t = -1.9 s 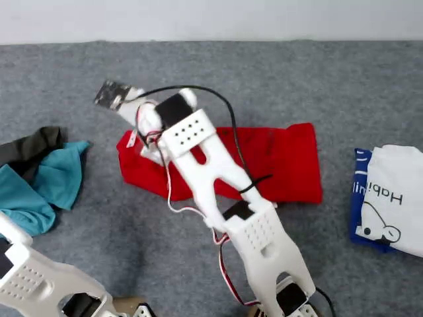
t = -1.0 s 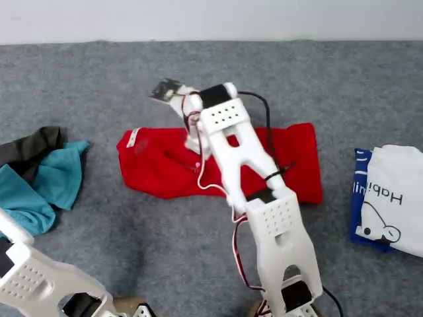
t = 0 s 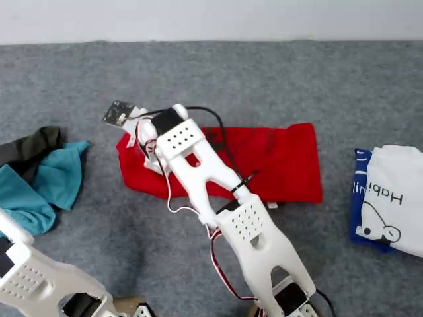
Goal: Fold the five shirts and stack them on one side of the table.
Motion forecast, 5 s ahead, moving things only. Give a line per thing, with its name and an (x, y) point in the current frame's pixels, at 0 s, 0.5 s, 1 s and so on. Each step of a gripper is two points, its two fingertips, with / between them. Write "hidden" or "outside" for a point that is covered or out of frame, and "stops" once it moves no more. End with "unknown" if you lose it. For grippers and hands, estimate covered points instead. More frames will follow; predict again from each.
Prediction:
right gripper: (164, 176)/(171, 171) (156, 162)/(163, 156) (160, 157)/(167, 151) (172, 158)/(178, 153) (183, 160)/(190, 154) (183, 157)/(190, 152) (151, 166)/(158, 161) (147, 180)/(153, 174) (203, 143)/(211, 139) (266, 143)/(286, 143) (289, 157)/(318, 159)

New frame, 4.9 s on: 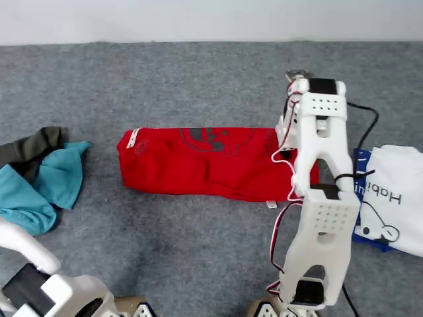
red shirt: (220, 163) (220, 163) (219, 163) (215, 164) (188, 162) (173, 161) (171, 160) (170, 160) (169, 160) (167, 159) (166, 159)
right gripper: (287, 157)/(317, 158) (295, 158)/(319, 162) (300, 160)/(308, 161) (279, 154)/(287, 153) (211, 154)/(218, 150) (168, 155)/(174, 150) (159, 159)/(169, 150) (158, 163)/(171, 151) (157, 168)/(174, 152) (181, 148)/(196, 137) (190, 137)/(201, 129)

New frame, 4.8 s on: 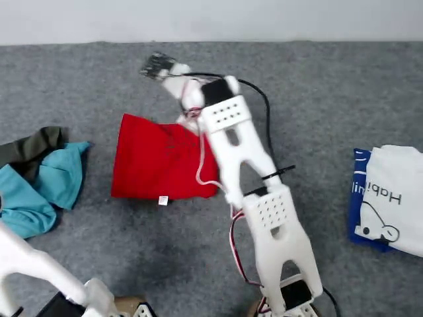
right gripper: (196, 135)/(209, 128) (179, 138)/(190, 131) (162, 142)/(171, 135) (145, 145)/(152, 138) (166, 141)/(173, 134) (182, 141)/(188, 134) (194, 144)/(201, 139) (196, 148)/(207, 144) (190, 167)/(201, 164) (186, 181)/(196, 178) (190, 183)/(200, 180)

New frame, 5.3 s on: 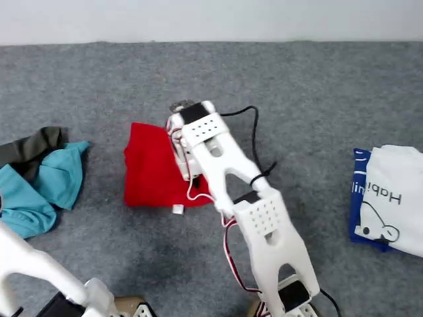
red shirt: (178, 166) (231, 197) (237, 184) (237, 182) (237, 182) (237, 182) (237, 183) (239, 182) (256, 176) (272, 170) (312, 162)
right gripper: (196, 185)/(206, 182) (260, 197)/(268, 192) (270, 170)/(276, 165) (266, 158)/(279, 151) (251, 167)/(288, 164) (243, 166)/(293, 179) (238, 165)/(286, 186) (239, 167)/(276, 183) (261, 160)/(286, 171) (282, 154)/(296, 158) (322, 151)/(330, 153)

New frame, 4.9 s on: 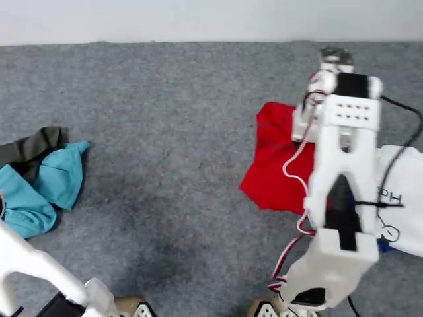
red shirt: (303, 160) (347, 170) (391, 180) (403, 185) (400, 193) stops
left gripper: outside outside outside outside outside outside outside outside (32, 225)/(17, 223) (42, 227)/(28, 224) (43, 188)/(21, 174)
right gripper: (313, 147)/(321, 149) (358, 167)/(366, 170) (403, 187)/(410, 191) (415, 185)/(421, 190) outside outside outside (411, 180)/(420, 186) (383, 180)/(397, 186) (346, 189)/(360, 193) (341, 198)/(355, 203)

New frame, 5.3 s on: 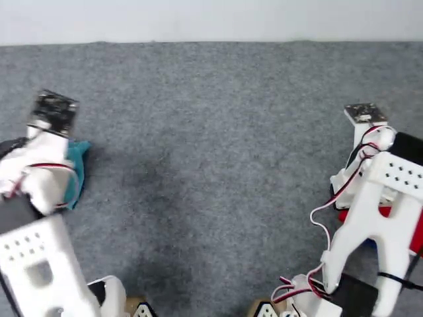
teal shirt: (40, 186) (44, 192) (47, 191) (50, 190) (52, 190) (52, 190) (52, 189) (57, 185) (83, 181) (121, 179) (152, 176)
dark olive shirt: (28, 157) (30, 156) (30, 156) (30, 156) (30, 156) (30, 156) (30, 156) (31, 159) (34, 165) (37, 172) (40, 178)
left gripper: (44, 165)/(17, 145) (129, 175)/(104, 129) (93, 197)/(66, 162) (57, 218)/(28, 195) (28, 233)/(3, 213) (21, 235)/(1, 216) (17, 227)/(5, 218) (43, 200)/(36, 197) (106, 184)/(99, 180) (181, 180)/(175, 175) (241, 177)/(235, 170)

